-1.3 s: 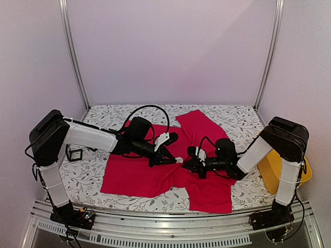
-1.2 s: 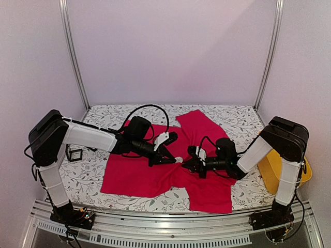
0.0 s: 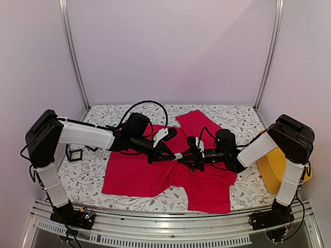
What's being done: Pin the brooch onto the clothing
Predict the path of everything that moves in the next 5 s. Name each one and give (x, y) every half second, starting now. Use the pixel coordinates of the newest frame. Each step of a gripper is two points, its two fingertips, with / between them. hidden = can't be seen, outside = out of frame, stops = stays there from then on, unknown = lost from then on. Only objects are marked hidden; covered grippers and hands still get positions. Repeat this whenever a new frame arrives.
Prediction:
red T-shirt: (173, 162) (173, 161) (173, 161) (173, 160) (173, 161) (173, 161) (173, 161) (171, 157) (169, 152) stops
round green and orange brooch: (178, 156) (177, 154) (176, 153) (176, 151) (175, 154) (175, 161) (175, 161) (172, 159) (170, 156) stops
round dark blue brooch: (192, 169) (192, 168) (192, 166) (192, 165) (191, 166) (190, 169) (190, 169) (189, 165) (189, 158) stops
robot's left gripper: (175, 157)/(175, 158) (174, 156)/(174, 157) (174, 155)/(174, 155) (174, 152)/(174, 152) (172, 156)/(172, 156) (179, 160)/(180, 169) (144, 131)/(146, 133) (125, 137)/(128, 137) (116, 127)/(120, 126) (112, 122)/(125, 121) (86, 122)/(105, 119)
robot's right gripper: (178, 161)/(179, 157) (177, 158)/(178, 156) (177, 156)/(177, 155) (178, 153)/(178, 152) (184, 151)/(185, 148) (188, 141)/(192, 137) (209, 127)/(213, 126) (219, 134)/(224, 133) (217, 119)/(221, 119) (217, 119)/(226, 118) (238, 112)/(255, 114)

